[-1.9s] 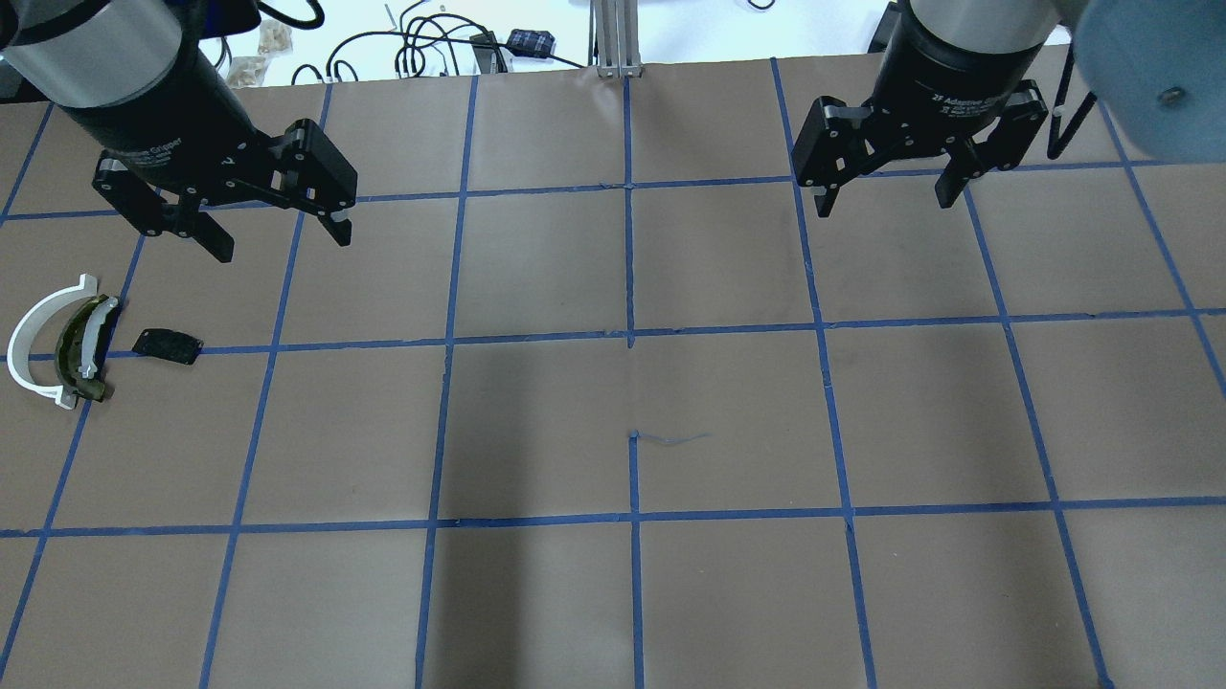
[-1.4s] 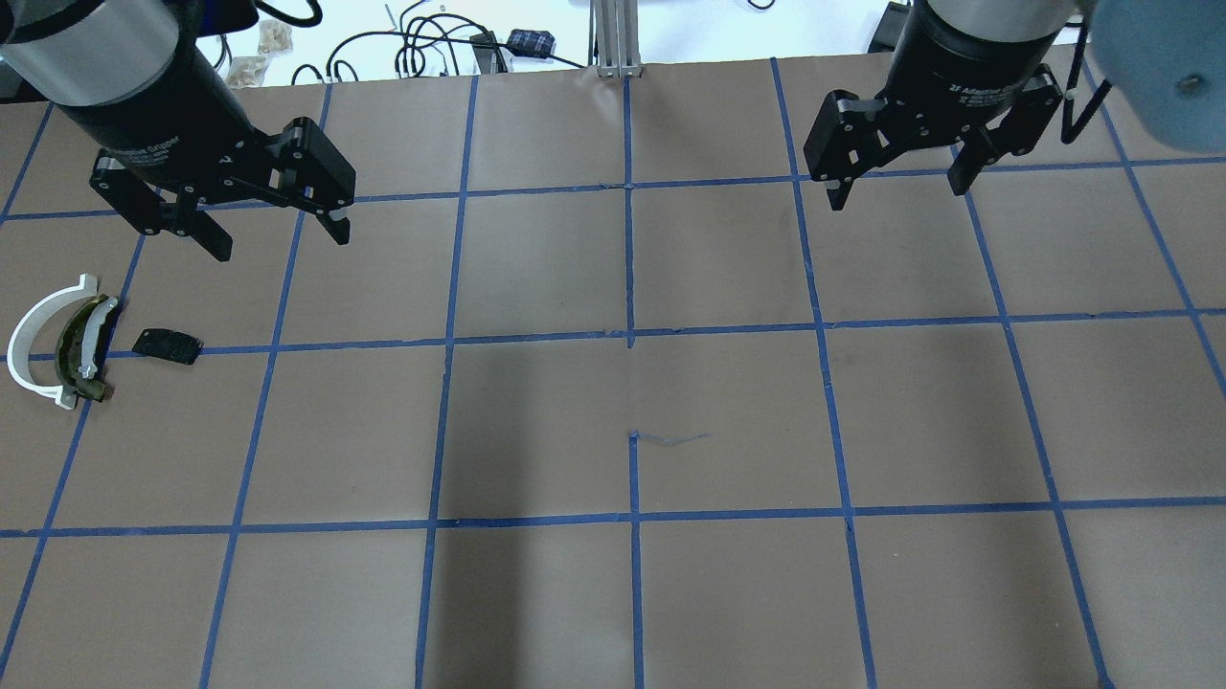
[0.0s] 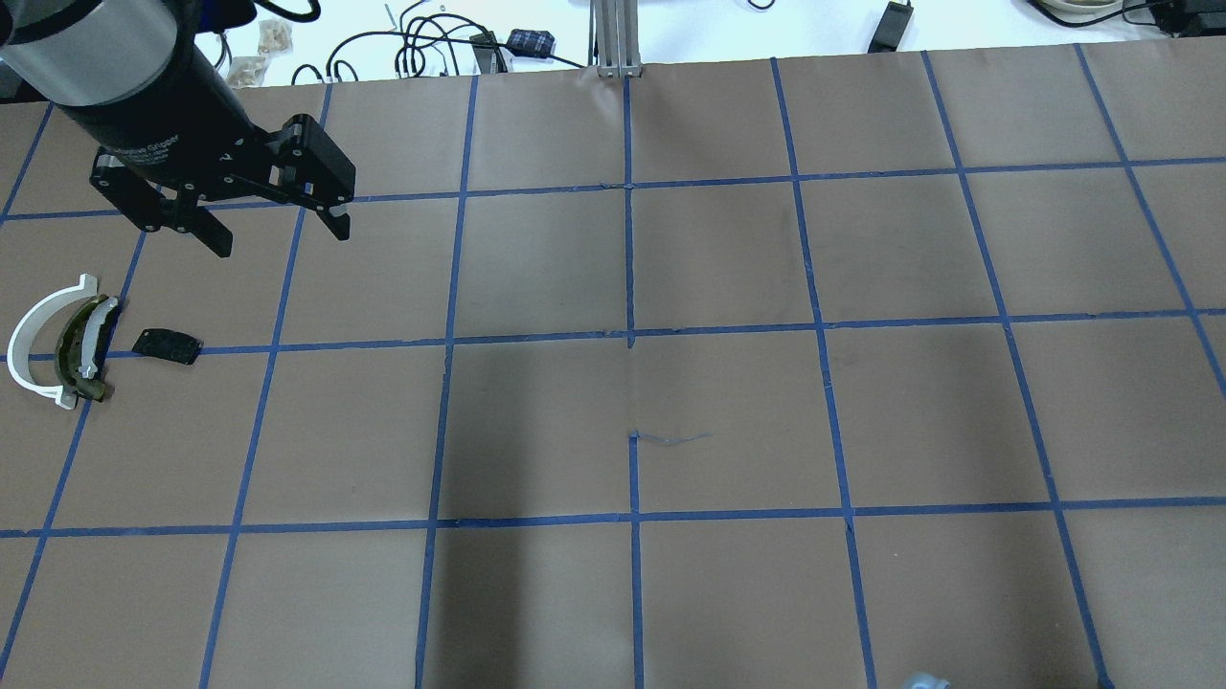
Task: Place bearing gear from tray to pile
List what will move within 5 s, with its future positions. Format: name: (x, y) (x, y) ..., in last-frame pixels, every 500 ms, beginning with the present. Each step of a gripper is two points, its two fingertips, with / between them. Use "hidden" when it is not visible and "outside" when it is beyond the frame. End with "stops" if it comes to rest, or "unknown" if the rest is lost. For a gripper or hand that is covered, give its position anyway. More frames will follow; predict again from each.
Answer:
robot's right gripper: outside outside outside outside outside outside outside outside outside (1087, 271)/(1091, 263) (794, 310)/(804, 306)

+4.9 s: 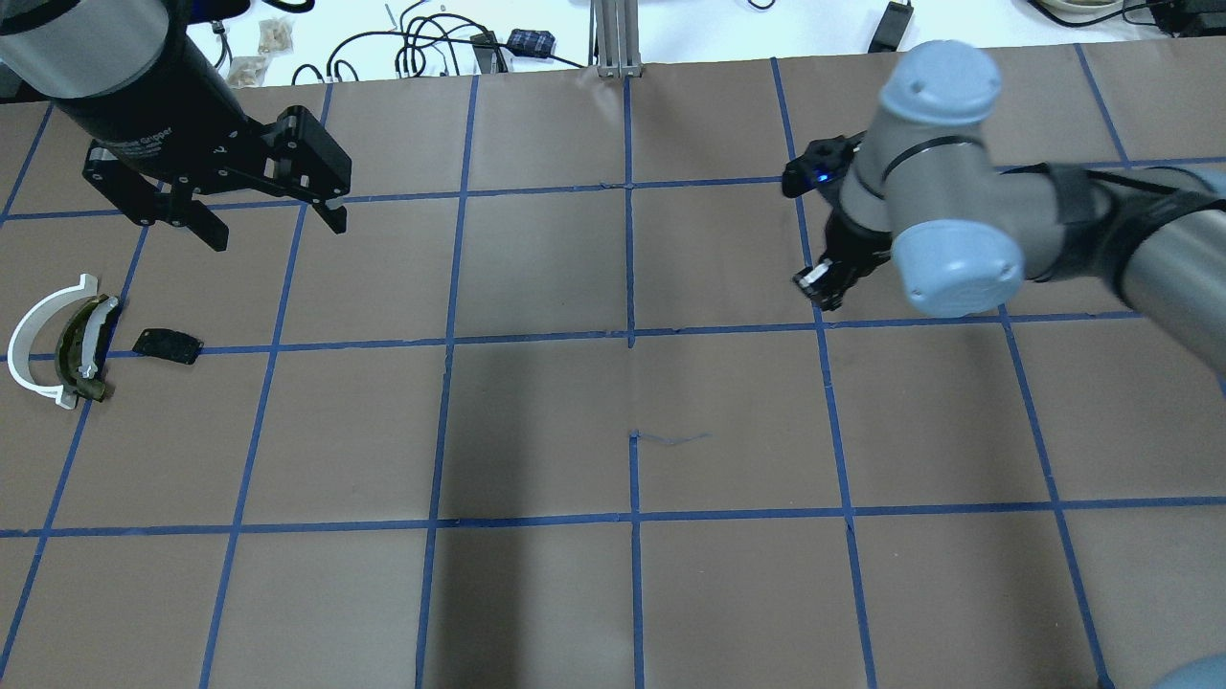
robot's left gripper: (230, 242)/(339, 225) (232, 242)/(340, 224) (233, 245)/(340, 227) (274, 260)/(374, 241) (459, 267)/(542, 253) (577, 319)/(650, 305) (580, 362)/(649, 349) (586, 375)/(651, 362) (599, 383)/(638, 376) (609, 378)/(627, 374) (592, 349)/(606, 346)
robot's right gripper: (822, 304)/(831, 299) (637, 353)/(647, 352) (629, 344)/(664, 340) (787, 296)/(849, 266) (1051, 287)/(1104, 240) outside outside outside outside outside outside

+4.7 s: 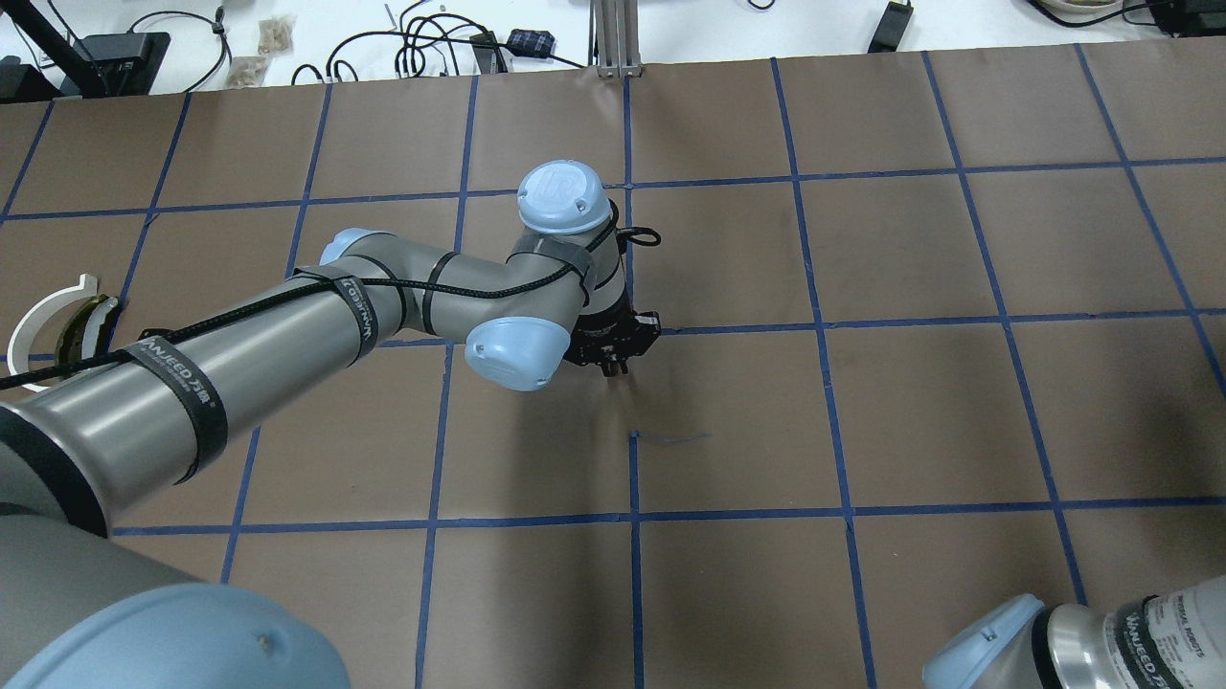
small black bearing gear: (613, 367) (556, 337) (370, 310) (250, 366) (183, 400) (185, 405) (188, 409) (188, 410) (188, 410) (188, 410) hidden
robot's left gripper: (609, 369)/(623, 366) (571, 339)/(586, 337) (365, 314)/(379, 313) (210, 374)/(224, 373) (169, 414)/(183, 413) (151, 408)/(188, 402) (119, 383)/(189, 371) (150, 366)/(222, 354) (288, 335)/(360, 323) (505, 349)/(574, 332) (597, 386)/(665, 369)
robot's right gripper: outside outside outside (1057, 362)/(1073, 348) (894, 389)/(917, 380) (732, 379)/(755, 376) (633, 367)/(655, 366) (610, 349)/(665, 348) (709, 264)/(796, 262) (811, 241)/(915, 230) (817, 241)/(924, 231)

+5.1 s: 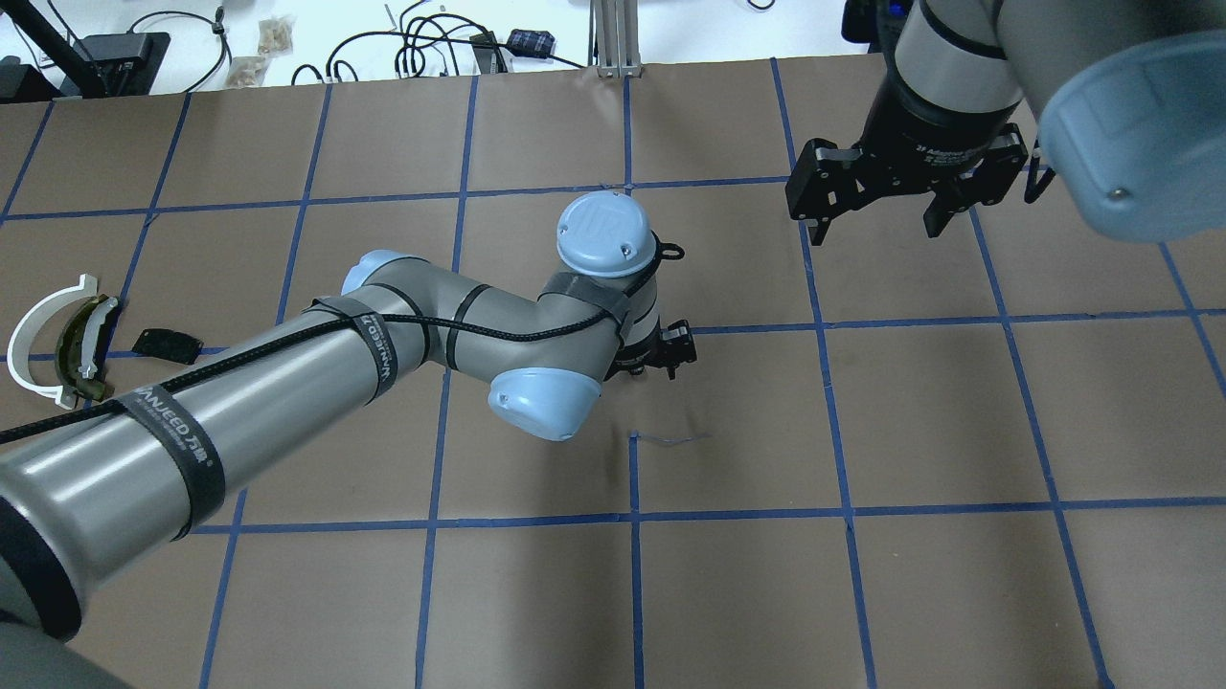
small black bearing gear: (636, 366) (636, 366) (636, 366) (636, 366) (636, 366) (636, 366) (628, 357) (603, 347) (471, 335) (300, 362) (217, 389)
robot's left gripper: (601, 388)/(667, 372) (600, 371)/(663, 357) (597, 383)/(658, 370) (600, 377)/(659, 364) (603, 372)/(661, 359) (617, 374)/(652, 366) (621, 362)/(642, 356) (603, 346)/(619, 342) (458, 330)/(475, 328) (283, 360)/(301, 359) (211, 389)/(228, 387)

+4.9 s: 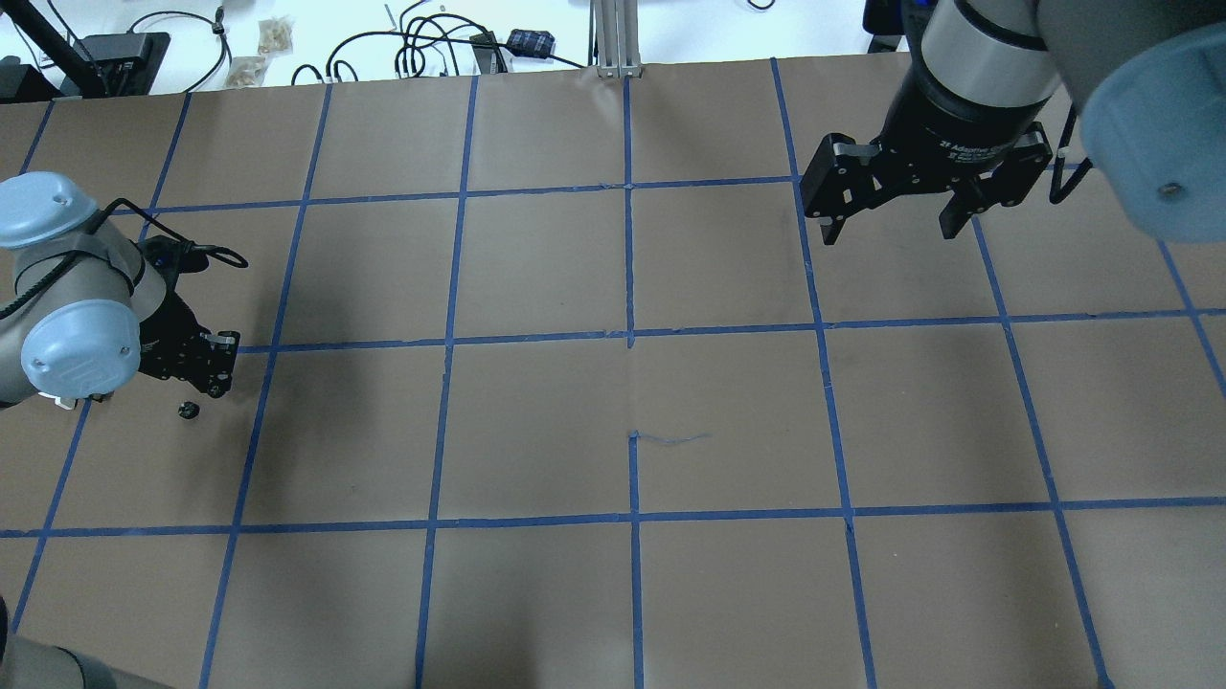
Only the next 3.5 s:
robot's left gripper: (213, 388)/(230, 386) (210, 395)/(227, 394) (209, 397)/(226, 395) (193, 392)/(232, 388) (194, 342)/(268, 333) (279, 232)/(364, 215) (333, 191)/(430, 185) (312, 225)/(415, 217)

